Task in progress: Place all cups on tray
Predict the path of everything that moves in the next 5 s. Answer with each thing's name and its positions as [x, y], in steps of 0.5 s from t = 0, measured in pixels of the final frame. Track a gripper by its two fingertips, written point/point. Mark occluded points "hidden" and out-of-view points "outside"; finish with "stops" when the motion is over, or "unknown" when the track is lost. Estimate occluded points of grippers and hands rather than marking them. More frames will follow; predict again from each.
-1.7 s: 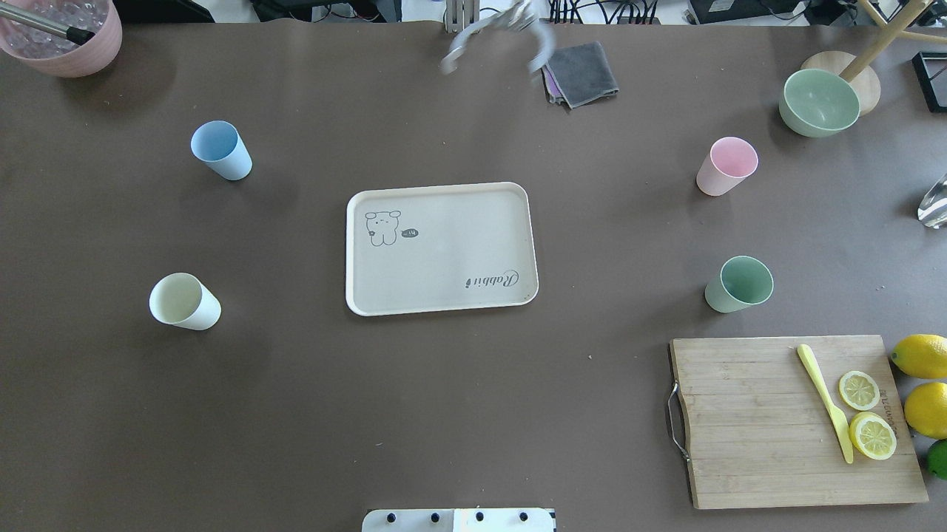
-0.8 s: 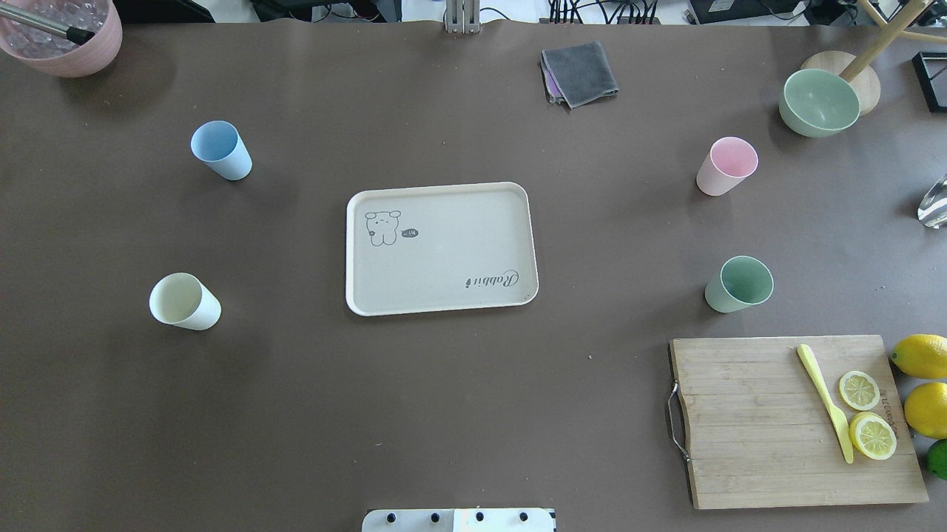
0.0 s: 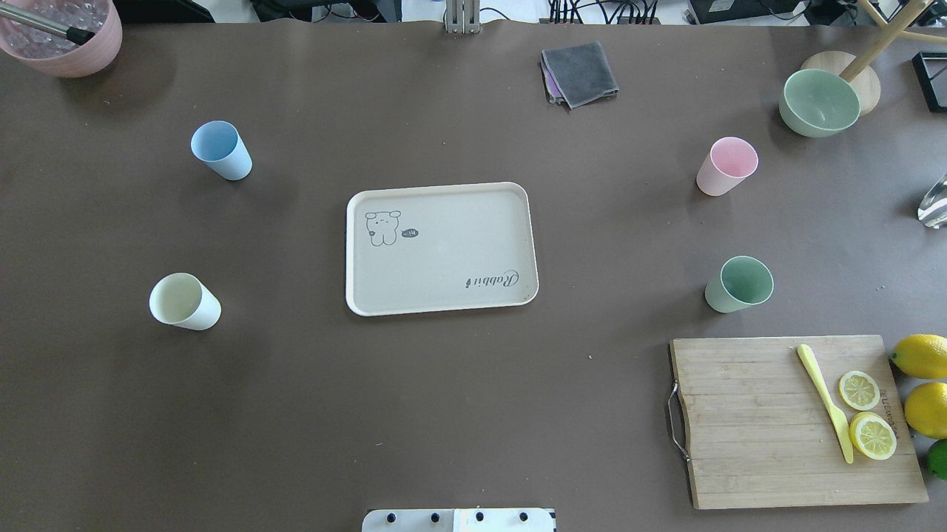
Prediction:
green cup: [738, 284] [738, 284] [738, 284] [738, 284] [738, 284] [738, 284] [697, 265] [643, 244] [571, 226] [545, 229] [516, 247]
cream cup: [185, 301] [185, 301] [185, 301] [185, 301] [185, 301] [185, 301] [185, 301] [185, 301] [185, 301] [222, 289] [326, 258]
robot's left gripper: outside outside outside outside outside outside outside/[23, 227] [98, 273]/[153, 272] [142, 301]/[184, 302] [193, 293]/[198, 293] [315, 262]/[317, 261]
robot's right gripper: outside [919, 221]/outside [861, 237]/[908, 225] [778, 258]/[822, 251] [751, 268]/[792, 263] [742, 276]/[775, 272] [734, 269]/[735, 268] [651, 237]/[652, 237] [593, 226]/[594, 226] [555, 227]/[556, 228] [538, 245]/[541, 245]

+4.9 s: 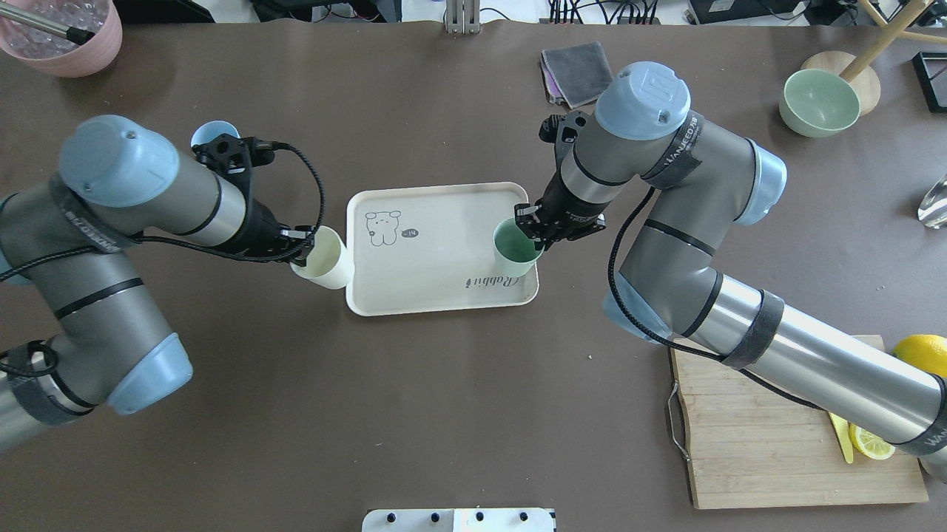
cream cup: [321, 257] [346, 263] [371, 269] [396, 274] stops
pink cup: hidden hidden hidden [727, 166] [727, 166] [727, 166] [724, 165] [683, 156] [596, 149] [531, 168] [506, 186]
blue cup: [220, 149] [220, 149] [220, 149] [220, 149] hidden hidden [220, 149] [220, 149] [220, 149] [228, 147] [255, 138]
robot's left gripper: [291, 261]/[292, 261] [367, 275]/[368, 275] [377, 275]/[379, 275] [358, 260]/[389, 259] [319, 223]/[375, 220] [275, 197]/[332, 198] [171, 149]/[228, 158] [157, 133]/[208, 140] [173, 137]/[209, 141] [204, 139]/[206, 139] [268, 142]/[270, 142]
robot's right gripper: [540, 243]/[542, 243] [540, 222]/[567, 224] [638, 161]/[691, 165] [739, 141]/[791, 142] [753, 146]/[805, 149] [740, 159]/[791, 163] [739, 173]/[766, 175] [701, 155]/[703, 155] [617, 151]/[619, 151] [546, 180]/[548, 180] [519, 199]/[522, 200]

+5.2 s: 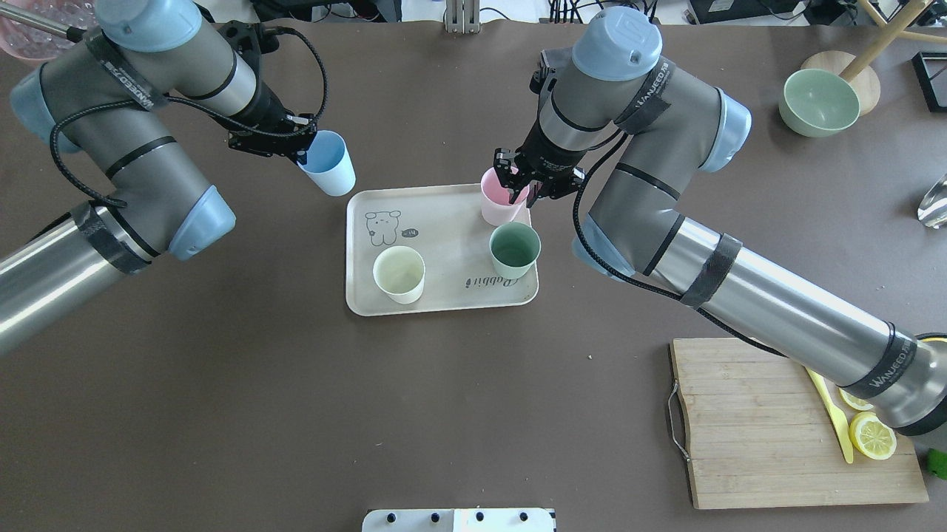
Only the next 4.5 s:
blue cup: [326, 163] [374, 206] [380, 221] [383, 229] stops
robot's left gripper: [299, 160]/[301, 160] [352, 211]/[354, 211] [328, 208]/[351, 206] [136, 146]/[190, 152] outside/[28, 133] outside outside outside outside outside
robot's right gripper: [516, 198]/[525, 201] [520, 157]/[570, 172] [569, 141]/[621, 156] [647, 125]/[698, 137] [802, 147]/[853, 147] [933, 191]/outside outside outside stops

